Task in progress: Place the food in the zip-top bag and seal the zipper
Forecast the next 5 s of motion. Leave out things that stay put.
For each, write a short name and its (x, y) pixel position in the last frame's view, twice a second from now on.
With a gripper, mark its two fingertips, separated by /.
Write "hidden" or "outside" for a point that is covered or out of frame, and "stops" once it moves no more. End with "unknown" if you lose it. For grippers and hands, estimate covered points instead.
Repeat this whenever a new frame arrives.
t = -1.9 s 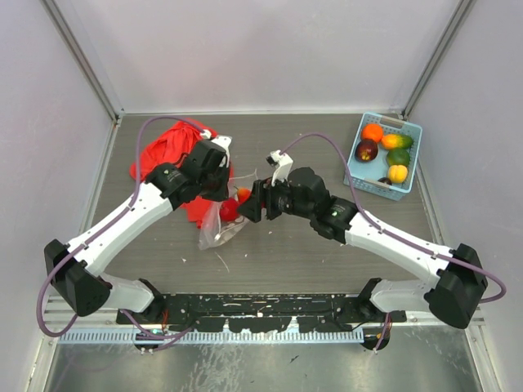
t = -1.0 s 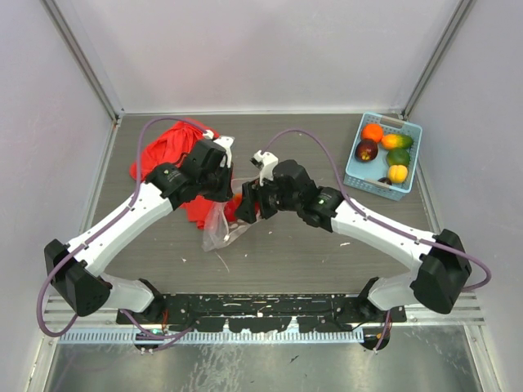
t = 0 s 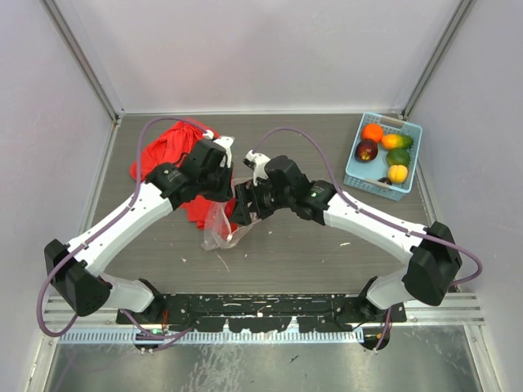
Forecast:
clear zip-top bag: (228, 213) (230, 211) (236, 209) (245, 206) stops
bright red apple: (235, 207) (231, 208) (237, 207) (248, 205) stops
orange-red peach: (230, 226) (229, 226) (237, 226) (250, 227) stops
robot's right gripper: (230, 220)/(249, 210) (247, 203)/(269, 193) (257, 196)/(263, 195) (259, 179)/(260, 179) (265, 181)/(268, 180) (257, 172)/(273, 166) (307, 152)/(332, 151) (348, 143)/(373, 153) (360, 149)/(382, 163) (356, 148)/(375, 161) (357, 149)/(374, 160)

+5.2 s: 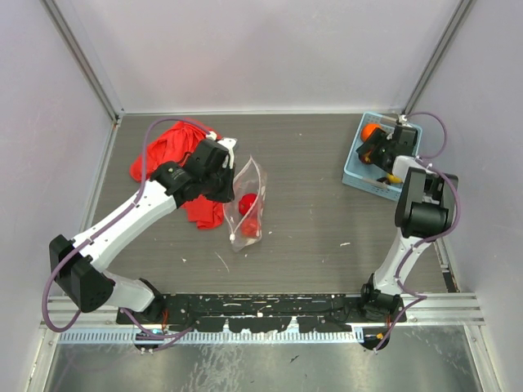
clear zip-top bag: (246, 203) (241, 205) (236, 206) (236, 207) (237, 207) (233, 210) (229, 213) stops
bright red apple: (248, 204) (243, 205) (237, 206) (237, 207) (239, 207) (235, 208) (232, 208) stops
orange-red peach: (249, 226) (242, 227) (234, 228) (233, 228) (234, 229) (232, 228) (228, 228) (223, 227) (223, 227) (223, 226) (217, 224)
dark red apple: (368, 154) (357, 152) (346, 150) (311, 152) (270, 156) (258, 170) (248, 184) (248, 196) (248, 198) (245, 207) (230, 222)
robot's right gripper: (359, 151)/(376, 162) (363, 145)/(383, 156) (339, 148)/(361, 155) (299, 159)/(322, 160) (259, 167)/(281, 163) (236, 184)/(257, 179) (239, 196)/(260, 192) (239, 208)/(260, 203) (238, 209)/(260, 203) (232, 205)/(256, 200) (233, 203)/(258, 199)

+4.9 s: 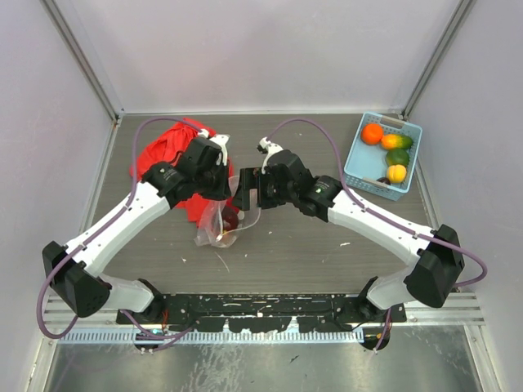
clear zip-top bag: (226, 214) (227, 212) (229, 209) (231, 202) (234, 195) (236, 188) (241, 193) (247, 193) (249, 193) (249, 192) (251, 189)
bright red apple: (230, 207) (230, 206) (230, 205) (229, 198) (228, 191) (228, 184) (237, 189) (244, 190) (246, 190) (250, 190) (256, 190)
orange-red peach: (218, 224) (218, 223) (219, 222) (220, 215) (221, 208) (223, 201) (231, 206) (239, 208) (242, 209) stops
dark red apple: (229, 220) (230, 221) (230, 219) (232, 213) (233, 207) (234, 202) (239, 205) (245, 207) (246, 207) (249, 205) (252, 203)
robot's left gripper: (229, 193)/(230, 193) (229, 193)/(229, 193) (228, 193)/(228, 193) (226, 190)/(226, 190) (227, 189)/(227, 189) (224, 175)/(225, 175) (232, 180)/(232, 180) (228, 187)/(235, 187) (228, 208)/(240, 208) (228, 196)/(229, 196) (232, 186)/(232, 186)
robot's right gripper: (232, 203)/(257, 200) (241, 199)/(264, 196) (253, 193)/(254, 193) (261, 169)/(261, 169) (268, 167)/(269, 167) (263, 173)/(264, 173) (261, 173)/(272, 169) (264, 168)/(265, 168) (261, 167)/(262, 167) (269, 169)/(270, 169) (271, 170)/(273, 170)

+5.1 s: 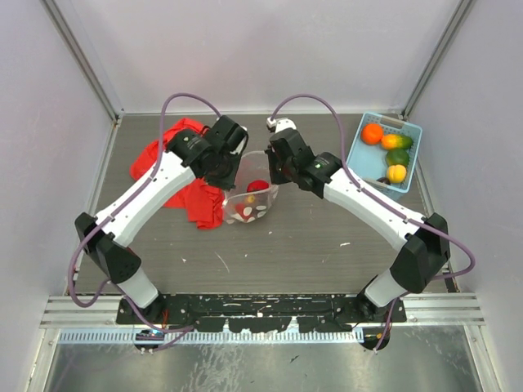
bright red apple: (258, 190) (244, 184) stops
orange-red peach: (244, 209) (228, 200) stops
dark red apple: (253, 202) (244, 195) stops
green-yellow citrus fruit: (398, 158) (398, 158) (398, 158) (398, 158) hidden hidden (398, 158) (393, 158) (387, 156) (387, 153) (377, 148)
robot's right gripper: (271, 174)/(272, 173) (270, 177)/(276, 176) (262, 173)/(280, 169) (295, 157)/(320, 155) (337, 153)/(365, 157) (368, 152)/(396, 159) (384, 149)/(411, 155) (379, 157)/(405, 162) (373, 156)/(395, 161) (373, 153)/(395, 159) (364, 141)/(387, 147)

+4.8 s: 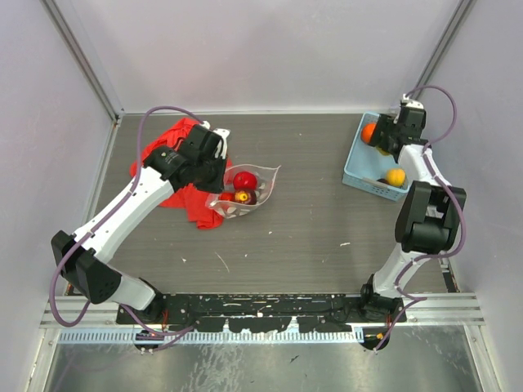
green-yellow citrus fruit: (385, 145) (360, 153) (323, 161) (292, 169) (262, 176) (246, 183) (239, 191) (233, 200) (230, 204) stops
robot's right gripper: (372, 141)/(395, 148) (346, 150)/(370, 154) (307, 159)/(332, 158) (265, 169)/(288, 159) (239, 182)/(258, 170) (232, 185)/(252, 177) (226, 190)/(245, 183) (224, 189)/(245, 182) (228, 182)/(250, 173) (269, 165)/(295, 161) (333, 149)/(361, 155)

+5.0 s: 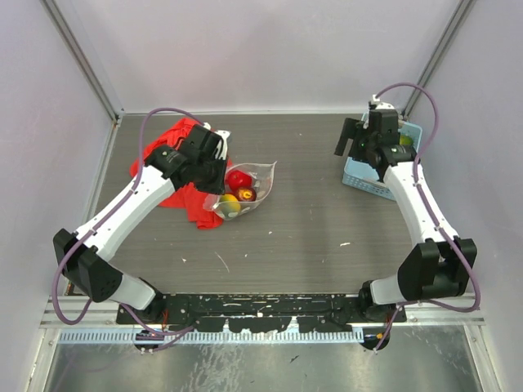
small yellow fruit: hidden (395, 177) (394, 177) (390, 175) (388, 172) (386, 160) (345, 156) (302, 162) (256, 169) (246, 181) (249, 190)
robot's right gripper: (338, 148)/(365, 155) (370, 159)/(395, 170) (381, 165)/(405, 173) (379, 172)/(400, 179) (380, 170)/(398, 176) (376, 155)/(395, 162) (334, 154)/(354, 157) (296, 154)/(316, 152) (246, 176)/(263, 165) (239, 190)/(254, 178) (243, 190)/(259, 180)

